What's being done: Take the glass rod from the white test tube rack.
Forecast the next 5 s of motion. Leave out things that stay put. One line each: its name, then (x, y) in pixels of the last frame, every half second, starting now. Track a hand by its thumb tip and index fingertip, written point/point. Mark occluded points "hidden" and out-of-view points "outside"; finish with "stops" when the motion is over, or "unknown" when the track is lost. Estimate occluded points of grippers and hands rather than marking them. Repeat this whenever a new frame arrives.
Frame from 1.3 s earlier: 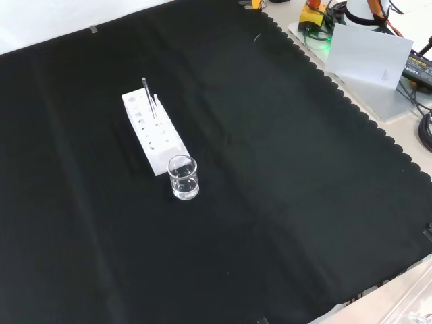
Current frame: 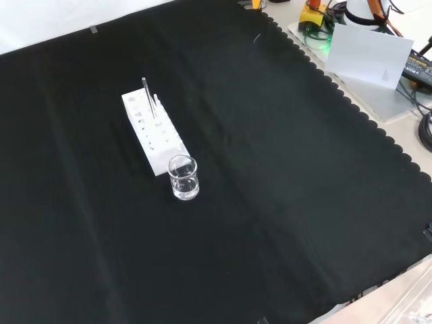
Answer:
white five-fingered robot hand: outside outside outside outside (174, 7)/(115, 0) (160, 26)/(107, 9) (150, 47)/(101, 36) (155, 66)/(109, 62) (154, 77)/(111, 75) (154, 87)/(114, 87) (153, 90)/(116, 91)

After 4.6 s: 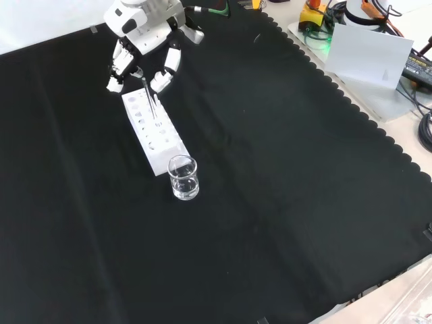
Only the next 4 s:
thin glass rod: (151, 107) (151, 107) (151, 107) (151, 106) (152, 106) (152, 102) (152, 92) (151, 82) (151, 76)
white five-fingered robot hand: (154, 89)/(115, 90) (153, 90)/(117, 91) (153, 90)/(126, 92) (153, 88)/(133, 89) (153, 86)/(140, 87) (154, 79)/(145, 79) (156, 66)/(147, 65) (159, 52)/(149, 50) (160, 43)/(150, 42)

